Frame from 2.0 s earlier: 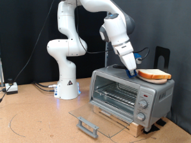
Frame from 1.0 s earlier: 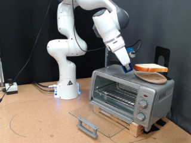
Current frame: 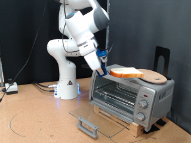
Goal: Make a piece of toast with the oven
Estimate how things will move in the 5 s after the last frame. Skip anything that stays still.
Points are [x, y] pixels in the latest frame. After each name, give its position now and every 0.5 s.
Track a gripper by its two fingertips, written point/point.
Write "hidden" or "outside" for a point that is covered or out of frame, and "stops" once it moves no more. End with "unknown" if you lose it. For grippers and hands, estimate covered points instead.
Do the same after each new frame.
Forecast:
slice of bread: [126, 73] [109, 73] [92, 75] [93, 83] [99, 93] [109, 94] [118, 94] [123, 93] [124, 93] [124, 93] [125, 92]
fork with blue grip block: [103, 71] [86, 70] [69, 71] [70, 78] [77, 88] [89, 90] [100, 90] [104, 88] [100, 87] [96, 86] [98, 85]
gripper: [102, 74]/[102, 71] [85, 74]/[85, 71] [67, 75]/[69, 72] [69, 81]/[70, 78] [75, 92]/[76, 89] [87, 94]/[86, 91] [100, 93]/[97, 90] [104, 92]/[101, 89] [100, 90]/[98, 88] [92, 89]/[90, 87] [91, 89]/[89, 87]

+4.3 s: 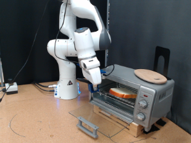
slice of bread: [124, 93] [125, 92] [126, 91] [127, 90] [125, 91] [123, 95] stops
fork with blue grip block: [95, 86] [97, 85] [99, 84] [101, 83] [96, 84] [82, 87] [74, 88] [77, 81] [82, 68] [90, 63] [104, 58]
gripper: [95, 89]/[92, 87] [91, 89]/[88, 87] [94, 88]/[92, 86] [100, 86]/[97, 84] [95, 87]/[93, 84] [79, 90]/[78, 87] [71, 93]/[70, 90] [76, 85]/[75, 82] [81, 70]/[80, 69] [91, 65]/[88, 64] [105, 60]/[101, 59]

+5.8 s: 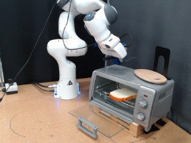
fork with blue grip block: [119, 59] [119, 63] [119, 66] stops
gripper: [121, 61]/[116, 60] [120, 65]/[116, 64] [123, 66]/[116, 63] [125, 53]/[117, 52] [120, 52]/[114, 53] [105, 53]/[102, 53] [92, 56]/[89, 55] [91, 60]/[94, 53] [92, 62]/[97, 50] [89, 61]/[95, 46] [84, 65]/[90, 50]

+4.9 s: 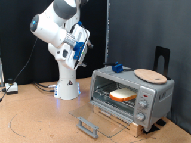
glass oven door with handle: [100, 119] [100, 119] [100, 119] [100, 119] [100, 119] [100, 119] [100, 119] [100, 119] [101, 116] [104, 108] [107, 101]
gripper: [86, 64]/[91, 49] [77, 69]/[83, 53] [71, 74]/[77, 57] [67, 87]/[74, 70] [65, 96]/[72, 80] [63, 107]/[70, 92] [64, 119]/[71, 105] [73, 117]/[78, 103] [77, 107]/[80, 93] [81, 96]/[82, 81] [86, 91]/[88, 76]

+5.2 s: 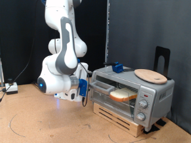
glass oven door with handle: [109, 98] [114, 94] stops
gripper: [88, 89]/[91, 75] [99, 84]/[101, 70] [96, 83]/[98, 69] [85, 89]/[88, 74] [80, 92]/[85, 77] [88, 92]/[91, 76] [90, 95]/[92, 78] [96, 104]/[99, 86] [102, 107]/[103, 89] [111, 116]/[115, 98] [113, 118]/[117, 100]

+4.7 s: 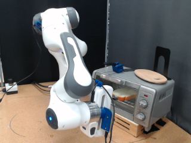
gripper: [113, 118]/[116, 100] [118, 119]/[122, 102] [129, 127]/[133, 110] [131, 130]/[135, 113] [135, 129]/[138, 113] [139, 127]/[142, 111] [140, 123]/[142, 115] [140, 119]/[140, 117] stops

